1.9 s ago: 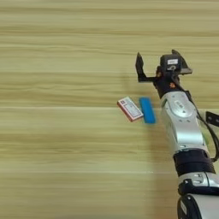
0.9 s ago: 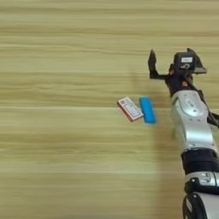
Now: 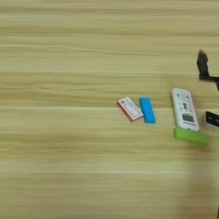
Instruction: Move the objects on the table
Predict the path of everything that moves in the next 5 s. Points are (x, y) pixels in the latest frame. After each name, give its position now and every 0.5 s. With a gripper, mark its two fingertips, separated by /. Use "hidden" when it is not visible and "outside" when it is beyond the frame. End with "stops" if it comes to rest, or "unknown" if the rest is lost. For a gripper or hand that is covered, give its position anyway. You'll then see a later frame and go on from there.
small black-topped cube: (212, 121) (212, 121) (212, 121) (210, 119) (209, 116) (208, 115) (208, 115) (209, 116) (206, 113) (197, 102) (194, 95)
white remote control: (185, 109) (185, 109) (185, 109) (184, 109) (184, 109) (182, 109) (180, 108) (181, 109) (181, 109) (180, 108) (180, 108)
black robot gripper: (201, 50)/(217, 51) (200, 100)/(217, 93) outside outside (197, 122)/(217, 113) (194, 119)/(217, 110) (191, 114)/(216, 106) (196, 121)/(217, 112) (199, 121)/(217, 113) (191, 108)/(207, 105) (187, 101)/(204, 99)

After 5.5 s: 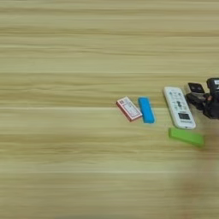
white remote control: (180, 108) (180, 108) (180, 108) (180, 108) (177, 108) (178, 108) (177, 106) (175, 102) (173, 98) (174, 94) (174, 92)
black robot gripper: (186, 96)/(204, 95) (188, 97)/(211, 96) (188, 97)/(215, 96) (166, 103)/(196, 98) (158, 107)/(189, 101) (160, 108)/(190, 103) (160, 106)/(188, 101) (160, 102)/(184, 97) (160, 97)/(180, 94) (161, 92)/(181, 90) (165, 90)/(188, 89)

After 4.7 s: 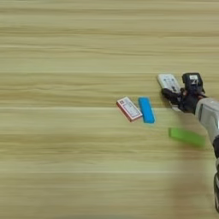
green rectangular block: (187, 137) (187, 137) (187, 137) (187, 137) (187, 137) (187, 137) (187, 137) (191, 130) (196, 126) (199, 124) (200, 124)
black robot gripper: (162, 90)/(181, 89) (168, 90)/(192, 89) (174, 91)/(204, 89) (178, 96)/(209, 93) (183, 112)/(212, 105) (186, 129)/(213, 114) (176, 137)/(201, 119) (179, 128)/(206, 114) (186, 123)/(214, 110) (189, 122)/(217, 110) (191, 121)/(216, 110)

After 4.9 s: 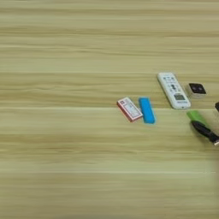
white remote control: (174, 90) (174, 90) (174, 90) (171, 87) stops
green rectangular block: (200, 124) (200, 124) (198, 123) (189, 118) (179, 117) (160, 83) (143, 82) (140, 83) stops
black robot gripper: (191, 121)/(217, 110) (191, 123)/(208, 113) (190, 122)/(202, 115) (180, 116)/(191, 111) (170, 116)/(181, 111) (150, 82)/(161, 79) (136, 80)/(146, 78) (132, 81)/(143, 79) (134, 88)/(147, 83) (137, 98)/(152, 88) (140, 108)/(157, 93)

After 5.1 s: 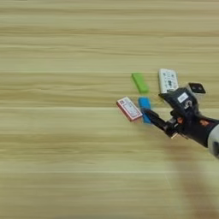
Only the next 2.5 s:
black robot gripper: (141, 109)/(158, 94) (139, 116)/(147, 108) (138, 120)/(141, 117) (136, 121)/(138, 119) (133, 120)/(135, 118) (130, 119)/(132, 117)

